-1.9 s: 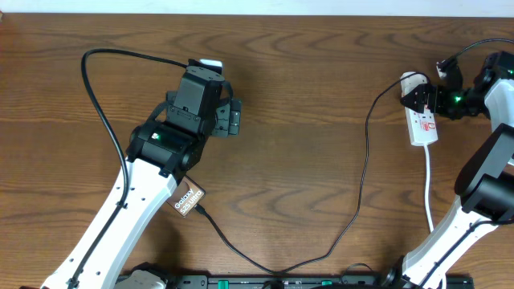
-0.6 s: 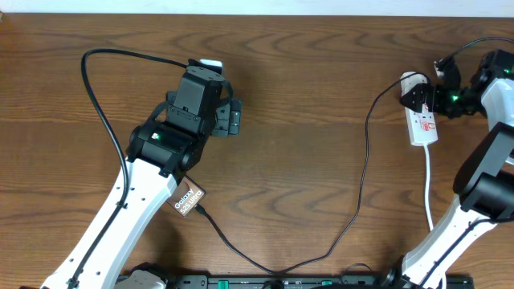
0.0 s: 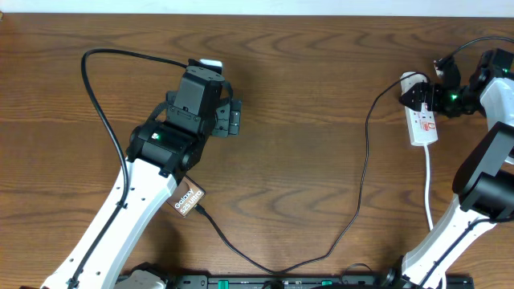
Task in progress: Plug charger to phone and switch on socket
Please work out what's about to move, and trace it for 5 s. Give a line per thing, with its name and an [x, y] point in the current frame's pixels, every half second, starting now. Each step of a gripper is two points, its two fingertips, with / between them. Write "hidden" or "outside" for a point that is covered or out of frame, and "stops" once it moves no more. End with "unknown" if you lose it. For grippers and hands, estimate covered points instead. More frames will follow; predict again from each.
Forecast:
robot's right gripper: [401, 99]/[428, 104] [401, 99]/[427, 104] [400, 102]/[426, 106] [401, 103]/[426, 109] [433, 108]/[465, 125] [493, 85]/outside [501, 129]/outside [482, 140]/outside [476, 142]/outside [447, 141]/[502, 157] [441, 146]/[493, 162]

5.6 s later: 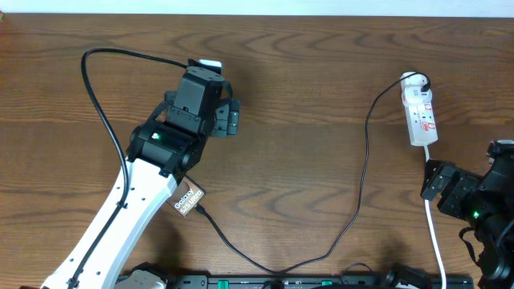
robot's left gripper: [189, 98]/[230, 105] [176, 102]/[218, 107] [136, 118]/[177, 103] [109, 133]/[141, 117] [113, 156]/[149, 148] [118, 169]/[155, 161] stops
robot's right gripper: [430, 163]/[480, 181] [429, 163]/[480, 181] [429, 163]/[480, 181] [429, 164]/[480, 181] [429, 164]/[480, 181] [429, 164]/[480, 181] [429, 164]/[480, 181] [429, 164]/[480, 181] [429, 164]/[480, 181] [430, 163]/[481, 181] [408, 140]/[457, 145]

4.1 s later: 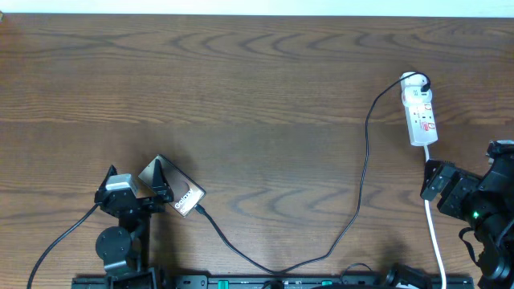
robot's left gripper: [118, 167]/[158, 162] [118, 167]/[158, 162] [119, 167]/[159, 162] [119, 167]/[159, 162] [119, 167]/[159, 162] [119, 167]/[159, 162] [119, 167]/[159, 162] [119, 167]/[159, 162] [119, 167]/[159, 162] [119, 167]/[159, 162] [131, 164]/[171, 163]
robot's right gripper: [429, 164]/[480, 181] [430, 161]/[481, 178] [398, 140]/[444, 142] [369, 152]/[410, 146] [359, 167]/[397, 162] [369, 165]/[409, 166] [377, 163]/[420, 165] [368, 165]/[413, 163] stops

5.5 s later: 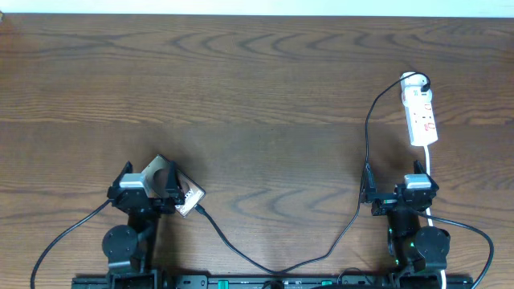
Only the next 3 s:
robot's left gripper: [135, 163]/[175, 164] [151, 162]/[190, 167] stops

